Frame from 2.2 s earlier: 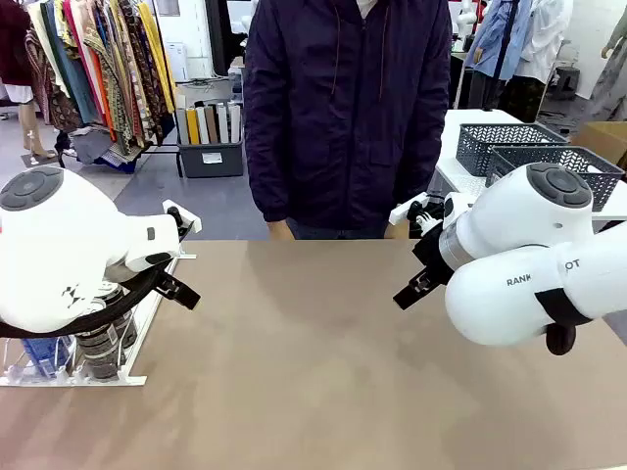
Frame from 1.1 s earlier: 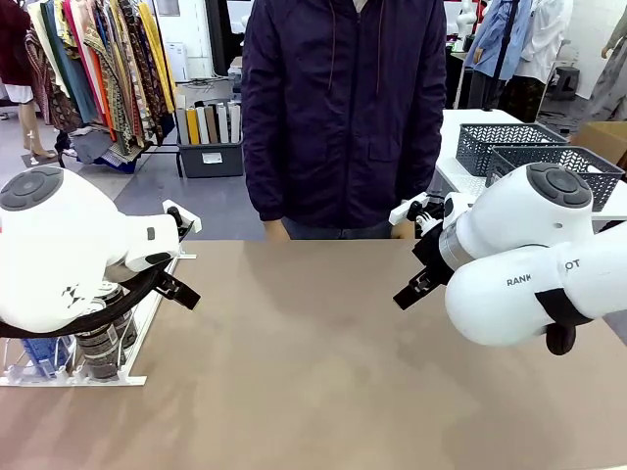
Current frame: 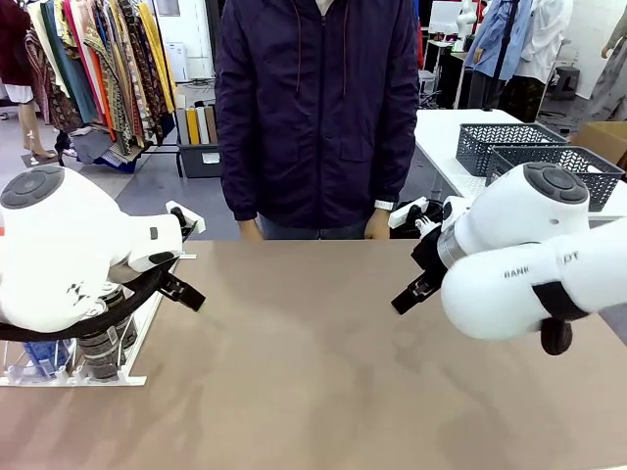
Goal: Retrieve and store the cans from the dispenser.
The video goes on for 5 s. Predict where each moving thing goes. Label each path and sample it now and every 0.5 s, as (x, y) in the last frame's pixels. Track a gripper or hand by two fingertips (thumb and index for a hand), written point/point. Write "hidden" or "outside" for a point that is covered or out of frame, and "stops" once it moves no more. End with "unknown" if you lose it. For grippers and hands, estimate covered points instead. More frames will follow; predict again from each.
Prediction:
dark gray plastic basket: (555, 178) (555, 178) (555, 178) (555, 178) (558, 180) (536, 221) (500, 276) (500, 292) stops
hand on the left: (263, 245)/(257, 258) (274, 247)/(268, 259) (326, 234)/(324, 247) (439, 199)/(447, 214) (529, 170)/(546, 187) (489, 187)/(499, 207) (434, 211)/(430, 241) (409, 224)/(408, 249) (321, 231)/(324, 241) (257, 251)/(252, 264) (255, 252)/(250, 264)
hand on the right: (366, 237)/(373, 249) (374, 236)/(381, 243) (399, 220)/(407, 224) (450, 183)/(460, 184) (493, 154)/(503, 151) (500, 180)/(509, 177) (505, 218)/(515, 215) (490, 230)/(498, 229) (409, 229)/(423, 235) (381, 242)/(388, 254) (379, 244)/(386, 255)
robot's left gripper: (200, 307)/(168, 287) (214, 283)/(184, 289) outside outside outside outside (29, 198)/outside (67, 278)/(10, 268) (69, 283)/(14, 272) (93, 295)/(38, 295) (112, 320)/(60, 321)
robot's right gripper: (429, 287)/(397, 309) (424, 277)/(400, 265) (584, 224)/(595, 184) outside stops

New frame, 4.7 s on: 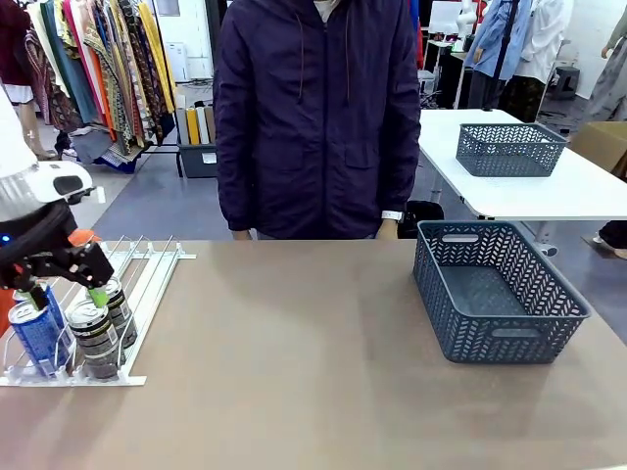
black Pepsi can: (96, 339) (96, 339) (96, 339) (96, 339) (95, 339) (50, 300) (34, 237) (52, 240) (133, 250) (248, 276) (315, 297)
black Pepsi can: (112, 312) (112, 312) (112, 312) (112, 312) (112, 312) (105, 329) (96, 339) stops
hand on the left: (254, 252)/(249, 264) (256, 252)/(251, 264) (258, 250)/(253, 262) (262, 249)/(256, 261) (271, 249)/(265, 261) (289, 248)/(283, 260) (291, 248)/(285, 260) (297, 246)/(291, 259) stops
hand on the right: (377, 242)/(384, 254) (380, 245)/(387, 257) (379, 241)/(386, 253) (377, 238)/(385, 250) (374, 239)/(382, 252) (392, 236)/(400, 246) (399, 239)/(407, 250) (404, 241)/(411, 252) stops
robot's left gripper: (102, 305)/(48, 306) (116, 325)/(64, 325) (119, 324)/(68, 325) (113, 324)/(76, 325) (111, 324)/(76, 325) (70, 288)/(30, 285) (37, 218)/outside (42, 221)/outside (176, 232)/(142, 228) (328, 268)/(299, 259) (329, 293)/(301, 282)

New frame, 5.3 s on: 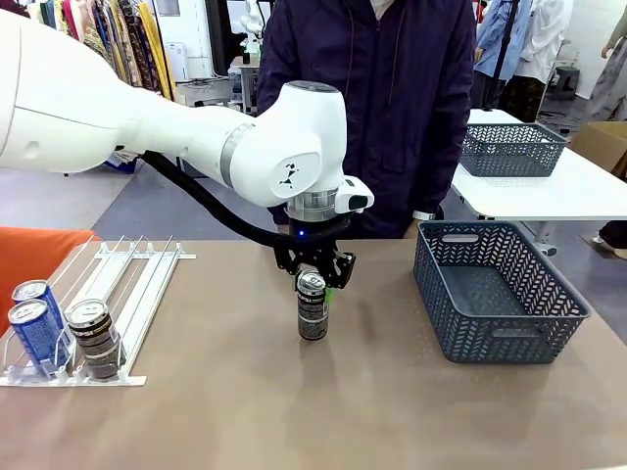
black Pepsi can: (312, 305) (310, 309) (310, 309) (310, 309) (310, 309) (326, 297) (454, 250) (486, 254) stops
hand on the left: (300, 246)/(294, 258) (300, 246)/(295, 258) (301, 246)/(295, 258) (311, 249)/(294, 265) (327, 255)/(290, 275) (338, 268)/(322, 292) (460, 224)/(470, 241) (486, 223)/(503, 235) (368, 215)/(364, 226) (268, 236)/(261, 249) (253, 243)/(247, 256)
hand on the right: (404, 241)/(410, 253) (405, 241)/(412, 253) (406, 241)/(413, 253) (407, 241)/(414, 252) (408, 240)/(414, 252) (410, 238)/(417, 250) (419, 236)/(426, 248) (418, 236)/(425, 248) (397, 237)/(405, 249) (375, 237)/(382, 249) (372, 238)/(379, 249)
robot's left gripper: (328, 298)/(300, 287) (326, 302)/(297, 291) (333, 267)/(289, 255) (220, 175)/(176, 188) outside outside outside outside (36, 225)/outside (93, 273)/(35, 280) (101, 272)/(44, 278)

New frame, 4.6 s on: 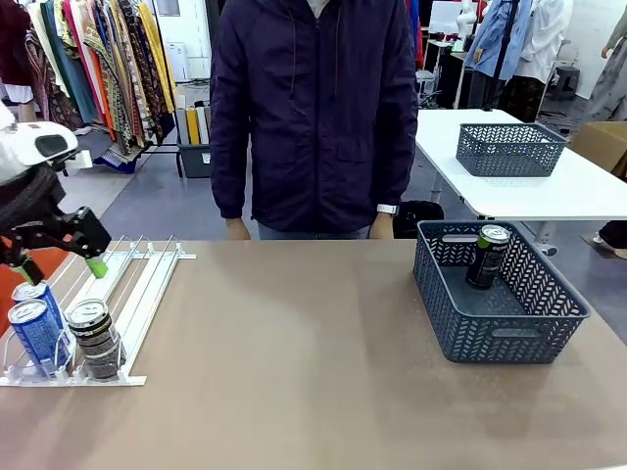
black Pepsi can: (96, 339) (96, 339) (96, 339) (96, 339) (96, 338) (96, 338) (86, 310) (74, 282) (85, 272) (155, 254) (225, 235)
hand on the left: (250, 242)/(244, 255) (253, 244)/(248, 257) (257, 246)/(251, 259) (266, 246)/(261, 259) (279, 246)/(273, 258) (292, 245)/(286, 258) stops
hand on the right: (370, 237)/(378, 249) (372, 238)/(380, 250) (374, 239)/(381, 250) (380, 239)/(388, 251) (389, 239)/(397, 251) (398, 240)/(406, 252) stops
robot's left gripper: (99, 274)/(41, 280) (102, 274)/(45, 279) (113, 305)/(57, 308) (118, 324)/(64, 328) (121, 326)/(67, 330) (113, 328)/(78, 331) (112, 322)/(75, 325) (85, 255)/(44, 256) (90, 271)/(49, 272) (100, 268)/(61, 269) (225, 225)/(193, 223)

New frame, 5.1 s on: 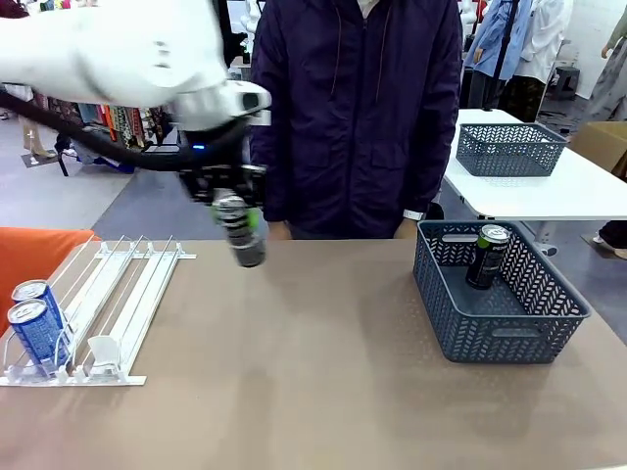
black Pepsi can: (239, 231) (319, 281) (315, 292) (315, 293) (322, 287) (341, 270) (360, 252) (403, 253) (452, 258) stops
hand on the left: (292, 246)/(286, 258) (291, 246)/(285, 258) (289, 246)/(283, 258) (288, 246)/(283, 258) (301, 241)/(294, 256) (332, 230)/(323, 249) (364, 219)/(353, 242) (412, 221)/(409, 240) (464, 227)/(471, 239) (361, 236)/(362, 249) (259, 246)/(253, 258)
hand on the right: (395, 239)/(403, 251) (395, 239)/(403, 251) (393, 239)/(401, 251) (392, 239)/(400, 251) (393, 238)/(401, 250) (396, 237)/(403, 249) (399, 235)/(406, 247) (399, 235)/(406, 247) (398, 235)/(405, 247) (384, 236)/(390, 248) (369, 237)/(376, 249)
robot's left gripper: (255, 225)/(225, 222) (333, 277)/(306, 269) (330, 288)/(304, 279) (334, 281)/(297, 268) (321, 241)/(279, 231) (194, 163)/(160, 178) (45, 216)/(43, 251) (49, 212)/(46, 245) (48, 212)/(44, 245) (50, 224)/(39, 249) outside

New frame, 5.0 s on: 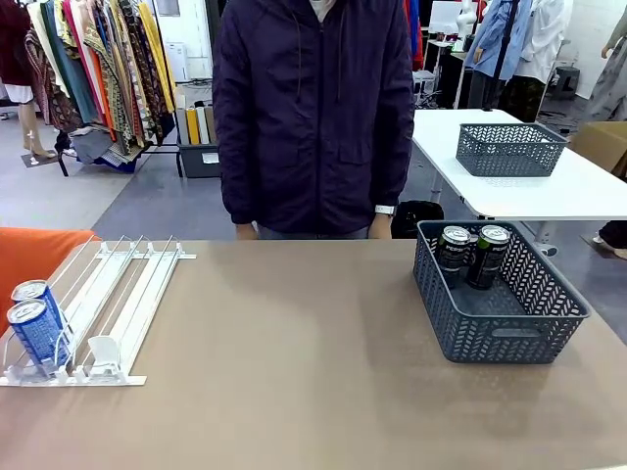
dark gray plastic basket: (500, 292) (500, 292) (500, 292) (500, 292) (500, 292) (511, 278) (542, 227) (547, 186) (551, 183) (556, 180) (556, 179)
black Pepsi can: (487, 257) (487, 257) (487, 257) (487, 257) (487, 257) (494, 246) (515, 203) (512, 175) (518, 172) (525, 169) (526, 168)
black Pepsi can: (451, 258) (451, 258) (451, 258) (451, 258) (451, 258) (461, 248) (500, 210) (515, 184) (525, 182) (535, 180) (537, 179)
blue soda can: (40, 338) (40, 338) (40, 338) (40, 338) (40, 338) (40, 338) (40, 338) (36, 339) (27, 335) (18, 331) hidden
blue soda can: (44, 315) (44, 315) (44, 315) (44, 315) (44, 315) (44, 315) (44, 316) (43, 319) (37, 327) (31, 334) (27, 341)
hand on the left: (259, 246)/(253, 258) (257, 248)/(251, 261) (253, 250)/(248, 262) (312, 232)/(306, 242) (414, 214)/(407, 249) (437, 218)/(440, 249) (487, 195)/(502, 213) (514, 178)/(525, 192) (481, 194)/(484, 208) (448, 209)/(444, 224) (316, 241)/(311, 254)
hand on the right: (369, 237)/(376, 249) (368, 239)/(375, 251) (370, 238)/(377, 250) (394, 232)/(404, 236) (506, 217)/(526, 228) (502, 213)/(523, 220) (497, 177)/(516, 176) (479, 159)/(495, 157) (464, 179)/(474, 182) (449, 199)/(453, 207) (413, 229)/(420, 238)
robot's left gripper: outside outside outside (53, 282)/outside (54, 320)/outside (56, 327)/outside (60, 323)/outside (50, 328)/(14, 335) (50, 328)/(14, 335) (34, 316)/outside outside

